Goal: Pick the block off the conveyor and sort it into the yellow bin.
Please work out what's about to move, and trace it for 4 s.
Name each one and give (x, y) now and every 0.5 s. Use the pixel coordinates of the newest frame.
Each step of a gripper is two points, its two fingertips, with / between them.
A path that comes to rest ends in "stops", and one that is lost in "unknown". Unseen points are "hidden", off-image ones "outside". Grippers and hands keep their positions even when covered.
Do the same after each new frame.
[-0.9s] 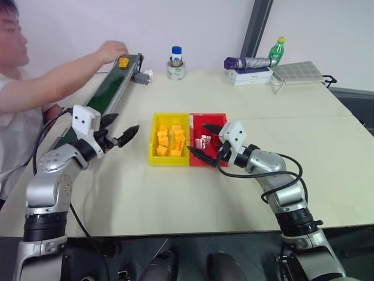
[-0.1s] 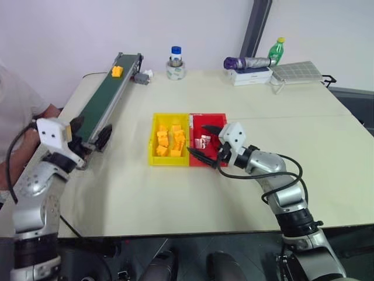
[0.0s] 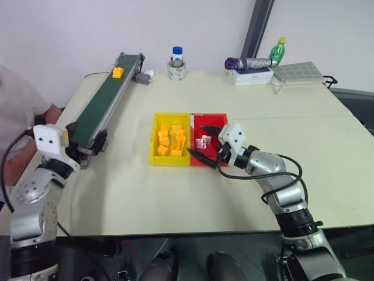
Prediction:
yellow toy block: (118, 73) (114, 79) (108, 86) (102, 95) (95, 104) (88, 114) (101, 119) (128, 119) (154, 122)
left gripper: (77, 122)/(106, 129) (44, 143)/(75, 141) (43, 139)/(74, 138) (44, 138)/(75, 137) (56, 124)/(85, 127) (67, 118)/(91, 121) (89, 119)/(108, 122) (118, 119)/(134, 123) (147, 121)/(160, 125)

